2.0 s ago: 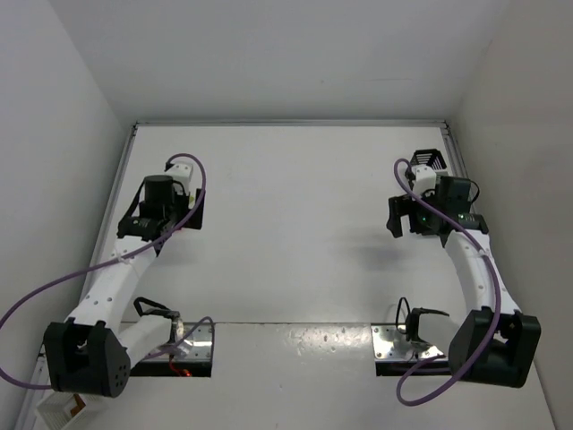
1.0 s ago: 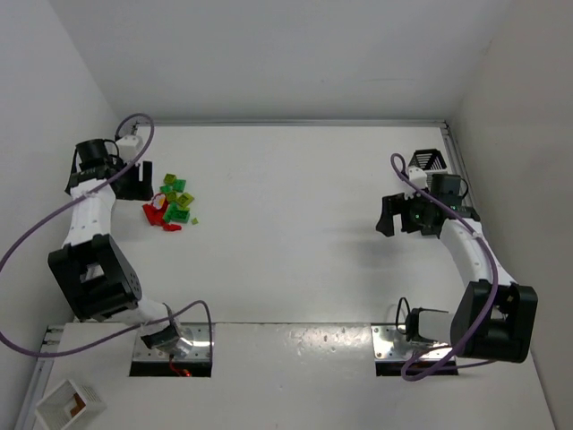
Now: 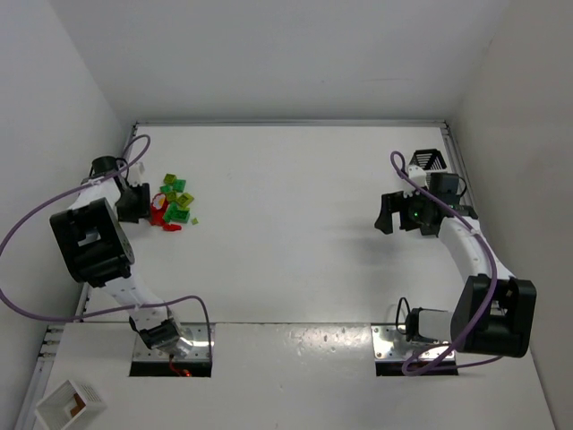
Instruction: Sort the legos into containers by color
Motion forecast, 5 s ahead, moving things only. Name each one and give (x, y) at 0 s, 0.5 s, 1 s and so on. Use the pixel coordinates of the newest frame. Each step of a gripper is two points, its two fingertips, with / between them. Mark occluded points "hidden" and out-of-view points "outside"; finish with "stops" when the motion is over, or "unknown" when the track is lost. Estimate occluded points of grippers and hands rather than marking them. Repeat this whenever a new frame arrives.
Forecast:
red rectangular lego brick: (150, 213) (150, 213) (150, 213) (147, 212) (144, 211) (147, 206) (196, 203) (239, 205) (255, 206) (269, 199) (298, 179)
robot's left gripper: (139, 221)/(152, 219) (142, 219)/(154, 216) (141, 218)/(159, 214) (140, 215)/(155, 212) (144, 213)/(151, 211) (146, 215)/(153, 215) (193, 207)/(196, 210) (242, 211)/(242, 214) (256, 214)/(256, 217) stops
robot's right gripper: (376, 224)/(401, 218) (375, 225)/(400, 219) (375, 226)/(400, 220) (375, 227)/(400, 221) (375, 227)/(400, 222) (370, 226)/(392, 219) (353, 202)/(366, 190) (300, 197)/(306, 190) (266, 205)/(271, 198) (254, 209)/(257, 205) (258, 209)/(259, 206)

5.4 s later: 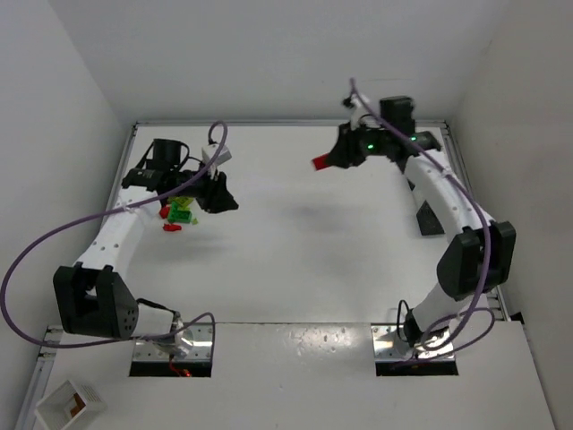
red rectangular lego brick: (322, 161) (388, 146) (432, 143) (433, 147) hidden hidden hidden hidden hidden hidden hidden
red rounded lego with flower print: hidden hidden hidden hidden hidden (158, 200) (158, 200) (158, 200) (158, 200) (163, 200) (185, 177)
red square lego brick: (164, 211) (164, 211) (164, 211) (164, 211) (164, 211) (164, 211) (164, 211) (164, 211) (164, 211) (164, 213) (163, 226)
robot's left gripper: (234, 199)/(239, 207) (201, 197)/(225, 207) (186, 191)/(214, 199) (177, 193)/(205, 199) (159, 201)/(184, 203) (142, 204)/(163, 204) (140, 198)/(159, 197) (149, 200)/(167, 200) (153, 204)/(165, 204) (157, 205)/(168, 206) (182, 180)/(194, 187)
robot's right gripper: (324, 162)/(328, 159) (405, 123)/(412, 122) (431, 141)/(438, 140) (431, 147)/(441, 146) (412, 154)/(432, 151) (370, 192)/(388, 188) (364, 190)/(381, 186) (361, 191)/(379, 186) (358, 191)/(375, 187) (345, 194)/(360, 190) (326, 189)/(336, 190)

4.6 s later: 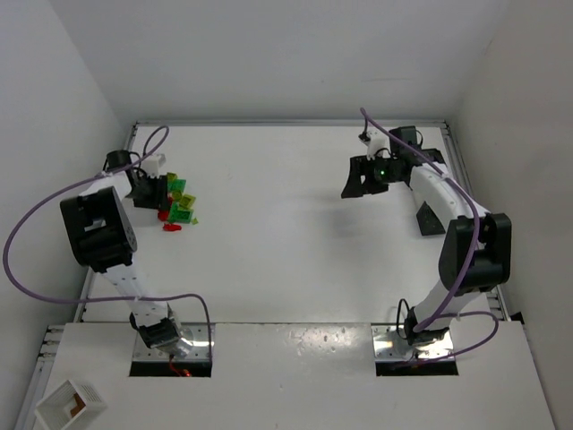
red rounded lego with flower print: (165, 200) (198, 181) (260, 205) (268, 206) (271, 207) (310, 186) (399, 142) (429, 153) (434, 157) (425, 167) hidden
red square lego brick: (164, 214) (163, 227) (163, 227) hidden hidden hidden hidden hidden (163, 227) (163, 227) hidden
robot's left gripper: (158, 206)/(170, 207) (194, 183)/(205, 191) (255, 206)/(262, 216) (261, 207)/(269, 217) (263, 208)/(271, 219) (248, 200)/(266, 223) (213, 195)/(239, 209) (197, 191)/(225, 203) (191, 193)/(219, 204) (164, 197)/(192, 205) (146, 226)/(170, 233)
robot's right gripper: (342, 195)/(357, 192) (323, 187)/(333, 189) (292, 188)/(302, 192) (270, 204)/(278, 210) (265, 207)/(268, 210) (292, 190)/(297, 190) (411, 136)/(420, 135) (423, 153)/(432, 153) (429, 154)/(444, 154) (413, 162)/(432, 161) (379, 199)/(399, 195)

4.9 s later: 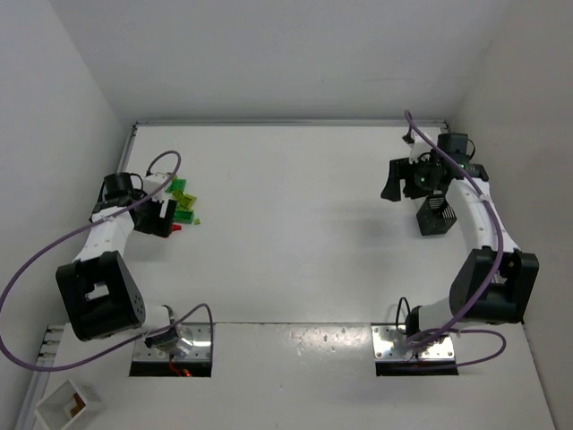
red square lego brick: hidden (163, 227) (163, 226) (166, 220) (169, 210) (193, 206) (230, 210) (268, 214) (275, 210) (326, 179) (426, 135)
robot's left gripper: (146, 223)/(171, 231) (148, 224)/(167, 230) (152, 222)/(167, 226) (160, 217)/(168, 220) (162, 215)/(170, 218) (203, 208)/(210, 214) (255, 211)/(260, 218) (262, 212)/(268, 219) (262, 212)/(267, 220) (220, 189)/(245, 208) (176, 203)/(206, 214)
robot's right gripper: (382, 195)/(402, 190) (373, 199)/(392, 195) (370, 199)/(389, 194) (368, 199)/(387, 195) (354, 202)/(370, 197) (319, 197)/(328, 200) (285, 195)/(292, 200) (265, 206)/(270, 210) (265, 211)/(267, 212) (333, 171)/(337, 170) (426, 130)/(433, 130)

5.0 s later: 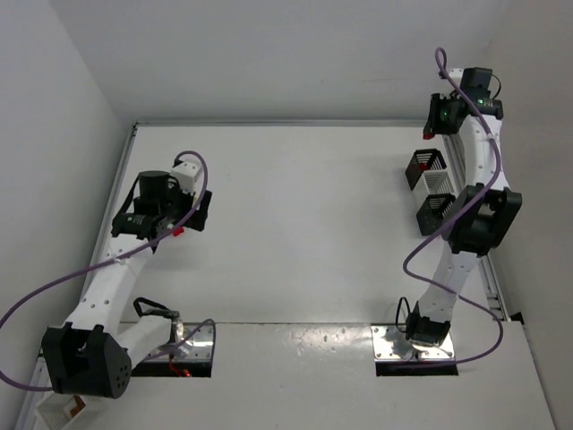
red square lego brick: (429, 133) (431, 151) hidden hidden hidden hidden hidden hidden hidden hidden hidden
small red lego piece: hidden (167, 231) hidden hidden (167, 231) hidden (167, 227) (168, 229) hidden hidden (201, 212)
robot's left gripper: (176, 203)/(206, 214) (156, 209)/(187, 215) (149, 217)/(179, 225) (154, 241)/(176, 249) (156, 231)/(168, 235) (160, 225)/(173, 229) (165, 220)/(173, 223) (169, 224)/(173, 225) (175, 202)/(179, 203) (198, 191)/(199, 191) (204, 207)/(204, 206)
robot's right gripper: (426, 130)/(433, 130) (429, 147)/(436, 147) (420, 154)/(438, 153) (362, 189)/(378, 185) (349, 194)/(364, 189) (348, 196)/(364, 191) (348, 196)/(363, 192) (339, 199)/(354, 194) (313, 193)/(326, 186) (274, 194)/(279, 198) (234, 203)/(234, 207)

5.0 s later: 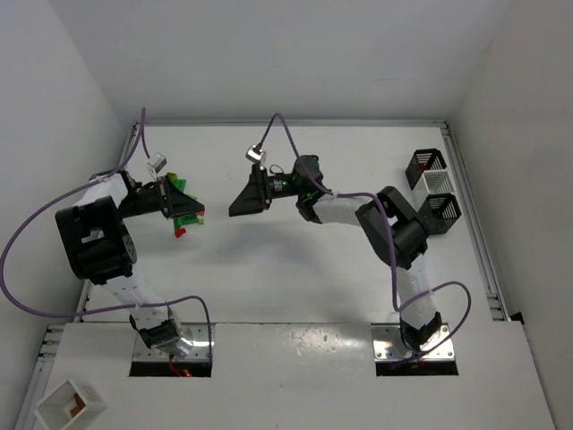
small red lego piece: (201, 212) (199, 213) (197, 214) (196, 214) (195, 216) (197, 216) (209, 223) (249, 197) (332, 174) hidden hidden
robot's left gripper: (204, 207)/(204, 206) (200, 208)/(200, 206) (201, 208)/(200, 207) (200, 208)/(200, 206) (201, 210)/(200, 208) (201, 213)/(200, 206) (192, 191)/(194, 192) (203, 154)/(223, 157) (214, 122)/(249, 137) (202, 122)/(240, 134) (183, 135)/(221, 144)
robot's right gripper: (229, 209)/(228, 213) (206, 228)/(207, 236) (202, 221)/(204, 231) (197, 214)/(198, 221) (196, 215)/(197, 219) (197, 219)/(198, 220) (211, 226)/(211, 226) (250, 200)/(252, 198) (332, 177)/(335, 175) (408, 158)/(412, 157) (430, 157)/(434, 157)

